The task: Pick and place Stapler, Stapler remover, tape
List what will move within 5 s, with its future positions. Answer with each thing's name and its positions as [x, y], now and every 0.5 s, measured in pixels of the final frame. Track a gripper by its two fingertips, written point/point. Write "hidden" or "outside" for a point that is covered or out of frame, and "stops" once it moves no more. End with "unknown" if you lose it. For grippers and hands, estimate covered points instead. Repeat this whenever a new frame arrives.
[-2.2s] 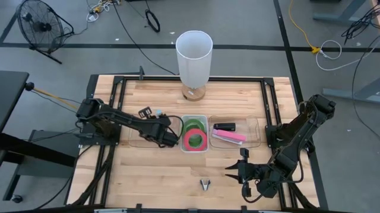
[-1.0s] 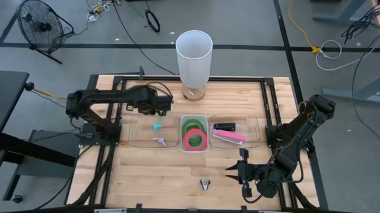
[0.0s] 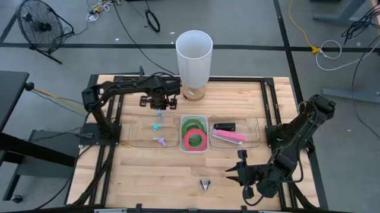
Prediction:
grey-blue staple remover: [160, 114] [160, 114] [160, 114] [160, 114] hidden hidden hidden hidden hidden hidden [173, 127]
robot's left gripper: [159, 109]/[161, 110] [156, 112]/[164, 112] [158, 116]/[165, 115] [158, 116]/[163, 116] [162, 115]/[162, 115] [163, 110]/[163, 110] [162, 114]/[162, 114] [158, 140]/[158, 140] [159, 130]/[160, 131] [165, 130]/[168, 133] [185, 145]/[187, 150]

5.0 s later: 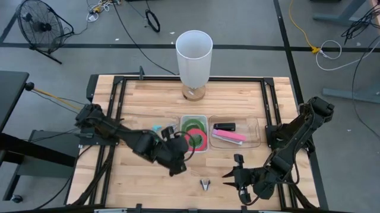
black and silver staple remover: [205, 185] [205, 185] [205, 185] [205, 185] [206, 184] [209, 183] [211, 182] [220, 170] [220, 151] stops
robot's left gripper: [185, 145]/[187, 150] [185, 149]/[186, 154] [184, 151]/[185, 157] [184, 151]/[186, 156] [184, 150]/[186, 155] [184, 150]/[186, 155] [185, 150]/[187, 155] [191, 145]/[193, 150] [201, 145]/[202, 150] [216, 147]/[216, 154] [218, 147]/[218, 153]
robot's right gripper: [223, 183]/[222, 177] [205, 186]/[205, 180] [209, 183]/[209, 177] [209, 183]/[209, 174] [208, 186]/[208, 177] [208, 185]/[208, 181] [210, 182]/[210, 179] [216, 166]/[216, 165] [220, 144]/[220, 144] stops

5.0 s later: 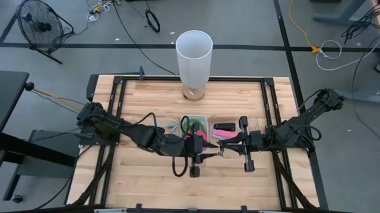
black and silver staple remover: [221, 152] [218, 150] [216, 150] [214, 151] [214, 150] [214, 149] hidden hidden hidden hidden hidden
robot's left gripper: [218, 147]/[218, 153] [218, 149]/[218, 155] [218, 149]/[218, 155] [217, 151]/[217, 154] [216, 151]/[216, 151] [215, 151]/[215, 151] [196, 140]/[196, 140] [163, 133]/[163, 133] [157, 129]/[157, 129] [157, 128]/[158, 129] [162, 129]/[164, 132]
robot's right gripper: [220, 145]/[220, 144] [212, 141]/[212, 141] [210, 138]/[210, 138] [208, 143]/[208, 143] [208, 145]/[208, 144] [215, 145]/[214, 139] [220, 143]/[219, 136] [226, 149]/[225, 144] [229, 148]/[229, 143] [228, 146]/[228, 141] [227, 144]/[227, 140]

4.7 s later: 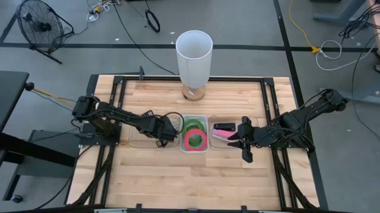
robot's left gripper: [157, 127]/[158, 129] [167, 128]/[168, 130] [182, 123]/[182, 125] [181, 118]/[181, 118] [151, 116]/[151, 116] [147, 118]/[147, 119] [149, 121]/[149, 122] [149, 121]/[149, 122] [148, 119]/[148, 120] [148, 111]/[148, 112] [147, 107]/[147, 108]
robot's right gripper: [228, 144]/[228, 140] [226, 145]/[226, 140] [226, 119]/[228, 114] [234, 109]/[235, 106] [247, 109]/[247, 108] [244, 114]/[245, 113] [241, 117]/[241, 116] [241, 117]/[241, 116] [244, 108]/[245, 107] [246, 104]/[246, 103] [241, 116]/[241, 115]

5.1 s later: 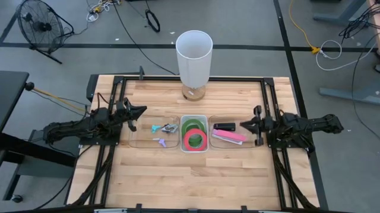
robot's left gripper: [147, 107]/[147, 108] [147, 108]/[147, 108] [147, 107]/[147, 108] [148, 129]/[148, 130] [146, 137]/[146, 137] [147, 133]/[147, 133] stops

